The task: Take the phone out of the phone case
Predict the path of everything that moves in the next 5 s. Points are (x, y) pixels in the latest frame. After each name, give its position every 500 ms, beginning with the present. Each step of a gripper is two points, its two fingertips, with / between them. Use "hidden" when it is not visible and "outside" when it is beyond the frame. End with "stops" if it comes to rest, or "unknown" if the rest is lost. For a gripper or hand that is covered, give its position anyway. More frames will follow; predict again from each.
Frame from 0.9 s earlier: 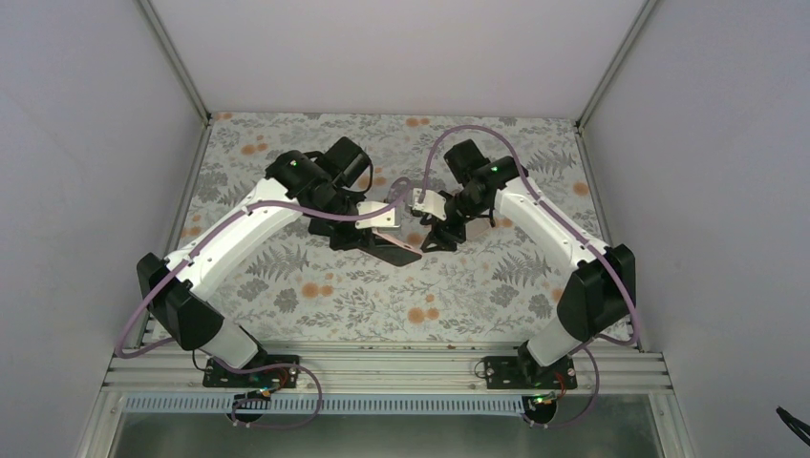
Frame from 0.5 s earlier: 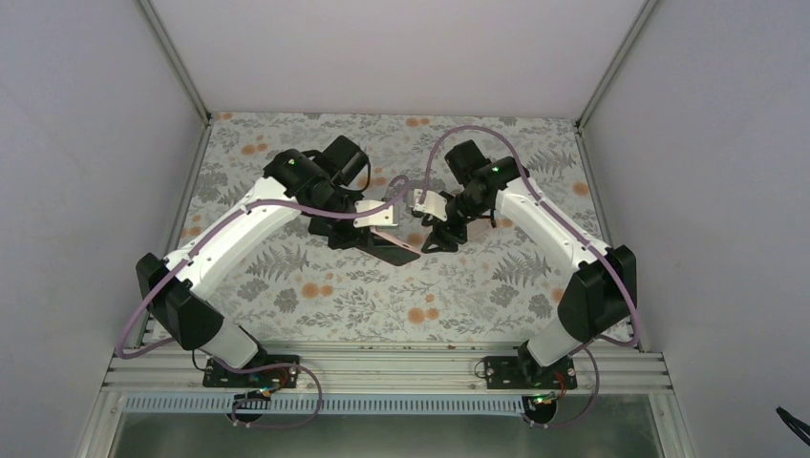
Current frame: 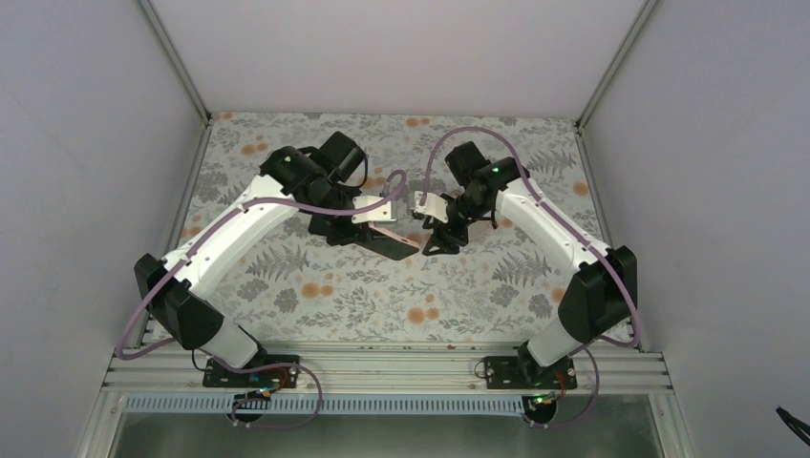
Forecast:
black phone: (385, 240) (385, 240) (385, 240) (386, 237) (386, 232) (388, 229) (387, 221) (404, 194) (419, 143) (418, 112) (420, 105)
pink phone case: (386, 238) (386, 238) (386, 238) (387, 234) (387, 229) (390, 227) (388, 219) (406, 192) (420, 142) (420, 112) (422, 105)
robot's left gripper: (371, 238)/(371, 241) (371, 237)/(371, 241) (372, 237)/(372, 241) (373, 235)/(373, 239) (373, 226)/(373, 230) (376, 225)/(376, 229) (370, 217)/(370, 220) (353, 171)/(364, 214) (355, 130)/(377, 171) (405, 124)/(425, 165) (407, 114)/(431, 153)
robot's right gripper: (425, 253)/(425, 228) (423, 250)/(424, 225) (423, 249)/(424, 225) (421, 242)/(425, 218) (408, 239)/(408, 214) (395, 236)/(391, 216) (390, 227)/(389, 225) (421, 213)/(421, 211) (424, 148)/(425, 147) (422, 130)/(423, 130) (419, 126)/(420, 126)

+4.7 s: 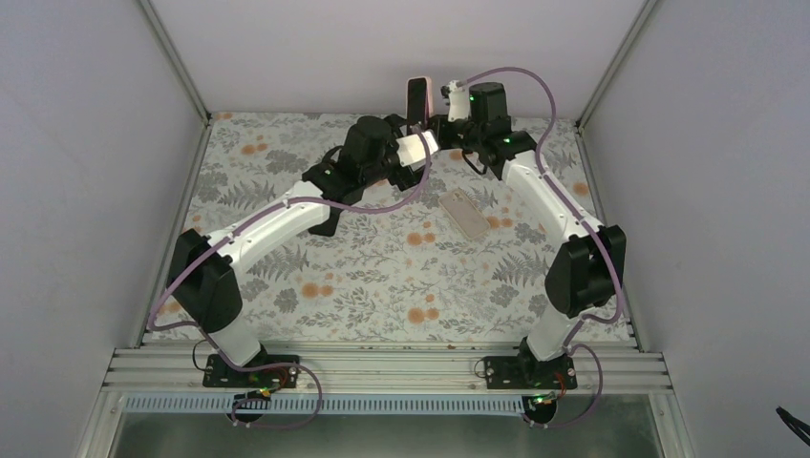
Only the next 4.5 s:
black phone: (418, 110) (421, 103) (424, 96) (419, 92) (423, 102) (395, 170) (369, 222) (370, 230) stops
pink phone case: (420, 110) (423, 103) (426, 96) (424, 92) (438, 97) (470, 140) (434, 240) (442, 247) stops
robot's left gripper: (409, 123)/(430, 163) (404, 110)/(429, 148) (413, 122)/(425, 135) (412, 116)/(420, 122) (420, 116)/(423, 118) (380, 170)/(381, 172) (356, 227)/(356, 229) (371, 237)/(368, 277) (248, 121)/(284, 145) (216, 130)/(258, 147)
robot's right gripper: (420, 126)/(422, 126) (418, 126)/(419, 126) (423, 115)/(425, 115) (418, 109)/(420, 109) (426, 108)/(428, 108) (495, 141)/(497, 141) (443, 251)/(445, 251) (451, 256)/(474, 239) (491, 178)/(527, 162) (505, 167)/(544, 156)

